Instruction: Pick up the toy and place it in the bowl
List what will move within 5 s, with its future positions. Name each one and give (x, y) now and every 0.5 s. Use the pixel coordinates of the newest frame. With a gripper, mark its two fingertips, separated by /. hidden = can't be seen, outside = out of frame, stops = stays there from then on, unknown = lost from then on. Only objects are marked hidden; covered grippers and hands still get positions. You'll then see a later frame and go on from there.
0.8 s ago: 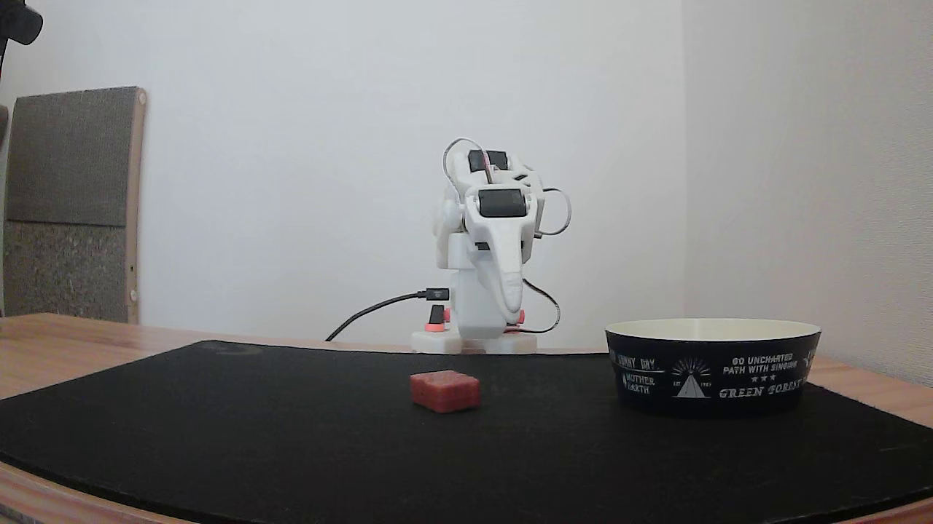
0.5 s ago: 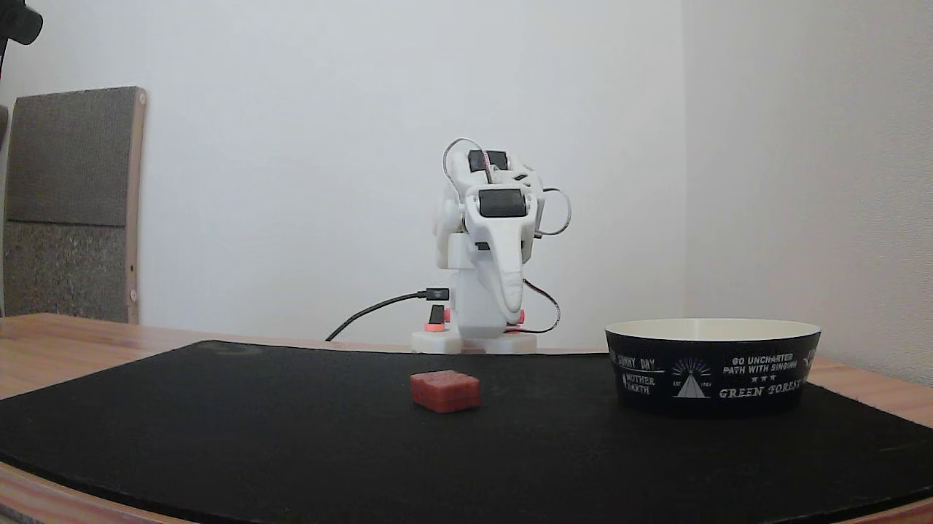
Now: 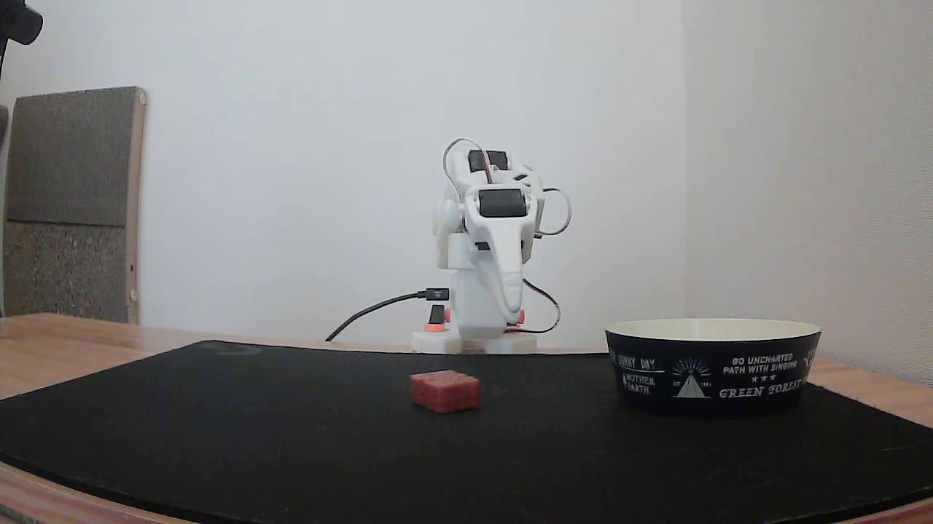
red toy block: (445, 390) (445, 390) (445, 390) (445, 390) (445, 390) (445, 390) (445, 390) (440, 390) (437, 390) (640, 246) hidden
white robot gripper: (513, 322)/(515, 309) (513, 322)/(515, 309) (513, 322)/(513, 246) (476, 286)/(472, 166) (438, 292)/(452, 201) (417, 342)/(461, 301) (397, 392)/(471, 400) (405, 397)/(449, 412) (405, 399)/(437, 413) (604, 271)/(660, 245) (562, 283)/(597, 265)

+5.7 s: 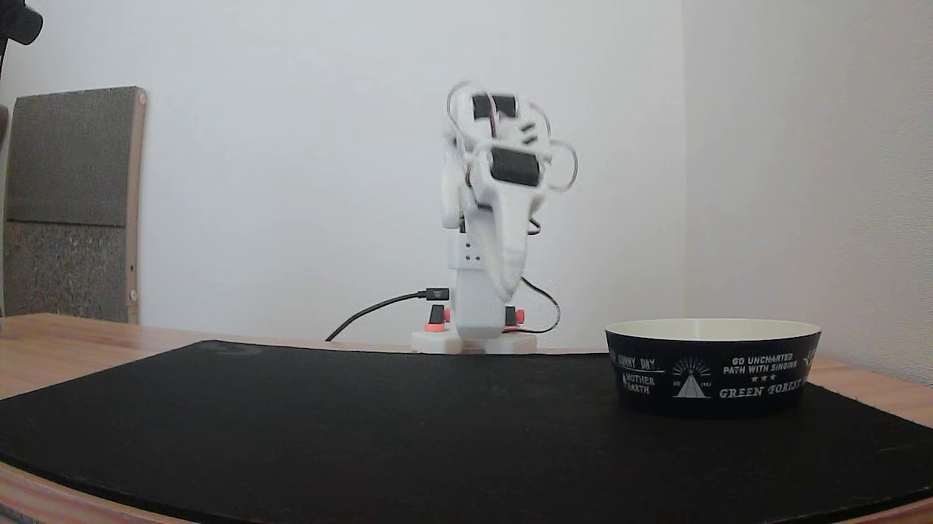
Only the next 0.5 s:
white robot gripper: (504, 300)/(509, 293) (521, 314)/(525, 304)

